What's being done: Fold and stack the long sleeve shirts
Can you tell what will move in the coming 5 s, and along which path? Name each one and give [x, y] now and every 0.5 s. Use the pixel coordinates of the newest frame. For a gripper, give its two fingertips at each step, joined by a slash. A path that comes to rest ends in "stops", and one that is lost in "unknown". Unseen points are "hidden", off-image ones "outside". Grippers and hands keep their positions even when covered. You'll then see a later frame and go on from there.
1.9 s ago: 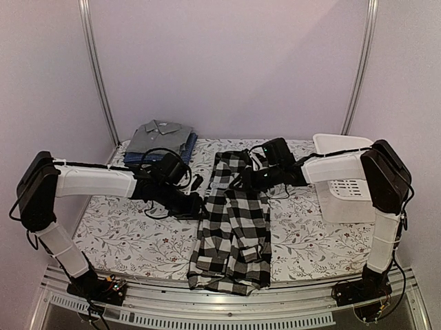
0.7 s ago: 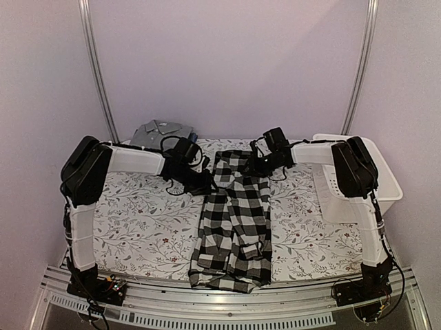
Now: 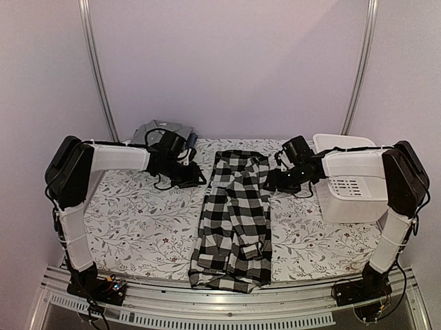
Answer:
black and white checked shirt: [234, 226] [235, 224] [236, 222] [237, 219] [239, 209] [240, 207] [239, 208] [239, 210] stops
robot's left gripper: [198, 185]/[205, 183] [197, 192]/[205, 190] [204, 191]/[211, 189] [215, 183]/[215, 183] [207, 178]/[215, 176] [199, 206]/[207, 204] [199, 238]/[207, 238] [206, 260]/[213, 260] [204, 249]/[213, 248] [203, 252]/[212, 251] [208, 253]/[212, 253]
robot's right gripper: [264, 187]/[277, 189] [266, 195]/[280, 198] [263, 196]/[271, 197] [264, 186]/[265, 186] [269, 184]/[281, 184] [262, 216]/[272, 215] [262, 254]/[272, 252] [270, 262]/[282, 260] [273, 249]/[289, 250] [268, 242]/[279, 245] [269, 246]/[274, 246]

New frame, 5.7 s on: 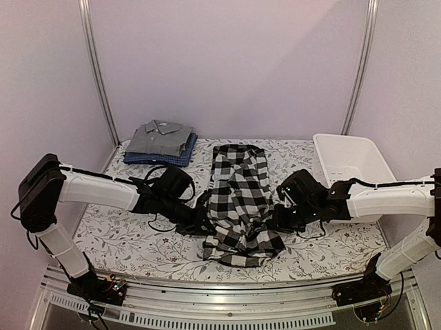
black and white checked shirt: [241, 209] [240, 179] [239, 179] [237, 188] [236, 195] stops
robot's left gripper: [215, 233]/[215, 233] [215, 185]/[215, 185] [216, 191]/[217, 191] [211, 209]/[213, 208] [201, 194]/[213, 189] [200, 223]/[212, 221] [214, 216]/[218, 216] [210, 179]/[215, 177] [193, 180]/[205, 175] [211, 196]/[216, 194] [214, 204]/[219, 202]
robot's right gripper: [269, 226]/[269, 226] [268, 181]/[269, 181] [266, 189]/[268, 190] [263, 209]/[270, 210] [265, 191]/[278, 193] [264, 216]/[278, 214] [263, 212]/[268, 212] [262, 172]/[266, 173] [263, 176]/[276, 176] [234, 190]/[244, 189] [233, 197]/[250, 194]

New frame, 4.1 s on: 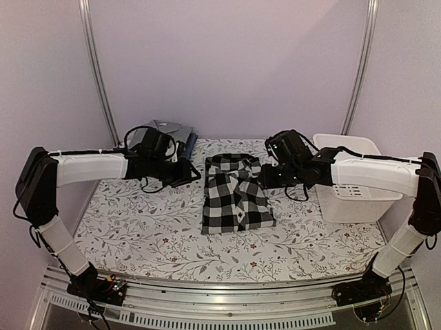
robot's left gripper: [193, 180]/[201, 177] [213, 201]/[217, 199] [214, 204]/[219, 202] [225, 185]/[229, 183] [222, 189]/[226, 187] [220, 180]/[226, 178] [204, 190]/[210, 188] [198, 227]/[205, 226] [201, 231]/[208, 230] [201, 234]/[207, 234] [200, 234]/[207, 234]
robot's right gripper: [259, 179]/[268, 178] [231, 195]/[242, 194] [236, 187]/[252, 185] [233, 193]/[241, 191] [232, 210]/[245, 208] [247, 210]/[258, 208] [252, 211]/[266, 210] [268, 221]/[277, 220] [272, 228]/[279, 227] [273, 229]/[281, 227] [268, 228]/[275, 226]

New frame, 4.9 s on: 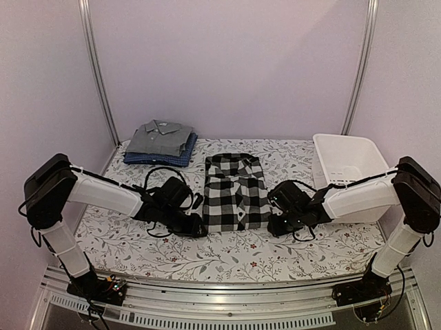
black and white checked shirt: [236, 195] [235, 195] [234, 200] [231, 207] [231, 207] [231, 203] [233, 195] [234, 196] [234, 203] [234, 211] [234, 212]
robot's left gripper: [200, 234]/[206, 234] [204, 233]/[206, 233] [201, 237]/[201, 237] [187, 247]/[194, 248] [189, 249]/[196, 251] [197, 248]/[197, 248] [197, 230]/[197, 230] [207, 182]/[207, 182] [201, 198]/[201, 198] [187, 190]/[200, 189] [207, 196]/[213, 196]
robot's right gripper: [269, 228]/[275, 227] [270, 226]/[272, 226] [270, 237]/[270, 237] [268, 248]/[276, 246] [262, 243]/[268, 241] [266, 243]/[266, 243] [266, 223]/[266, 223] [259, 178]/[259, 178] [264, 203]/[264, 203] [266, 181]/[276, 182] [243, 192]/[254, 191]

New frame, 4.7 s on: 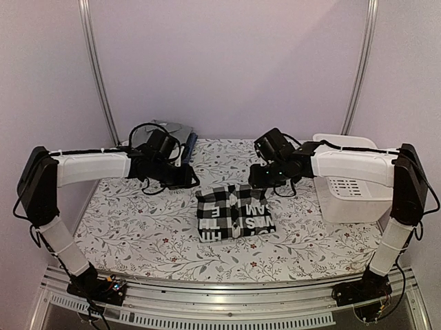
black and white checked shirt: [234, 212] [234, 212] [234, 212] [234, 212] [234, 212] [235, 212] [236, 212] [236, 213] [236, 213] [230, 212] [218, 210]
robot's left gripper: [191, 185]/[199, 184] [209, 194]/[214, 194] [205, 183]/[212, 183] [195, 188]/[204, 187] [194, 205]/[202, 204] [191, 217]/[199, 216] [190, 223]/[200, 221] [195, 220]/[206, 216] [201, 218]/[209, 216] [204, 218]/[204, 218] [187, 215]/[189, 215]
robot's right gripper: [250, 182]/[261, 181] [247, 190]/[259, 189] [244, 187]/[264, 184] [228, 209]/[251, 203] [230, 211]/[256, 206] [239, 204]/[262, 201] [232, 207]/[258, 200] [234, 228]/[261, 222] [242, 212]/[270, 208] [262, 206]/[279, 205] [250, 210]/[263, 210]

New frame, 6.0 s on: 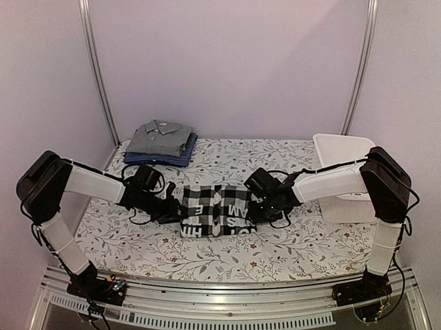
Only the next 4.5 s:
black and white checked shirt: [218, 211] [205, 205] [188, 197] [173, 179] [169, 176] [168, 165] [175, 174] [189, 189] [193, 195] [195, 199]
robot's left gripper: [180, 220]/[187, 217] [189, 217]/[189, 217] [162, 189]/[162, 189] [154, 164]/[154, 164] [153, 161]/[153, 161] [159, 150]/[159, 150] [184, 165]/[185, 165] [207, 177]/[214, 177] [208, 174]/[224, 173] [156, 188]/[171, 184]
robot's right gripper: [252, 218]/[260, 217] [251, 218]/[259, 217] [242, 211]/[251, 211] [232, 202]/[241, 201] [205, 191]/[207, 191] [186, 198]/[187, 199] [174, 207]/[176, 208] [223, 213]/[233, 214] [232, 183]/[251, 186] [217, 197]/[234, 198]

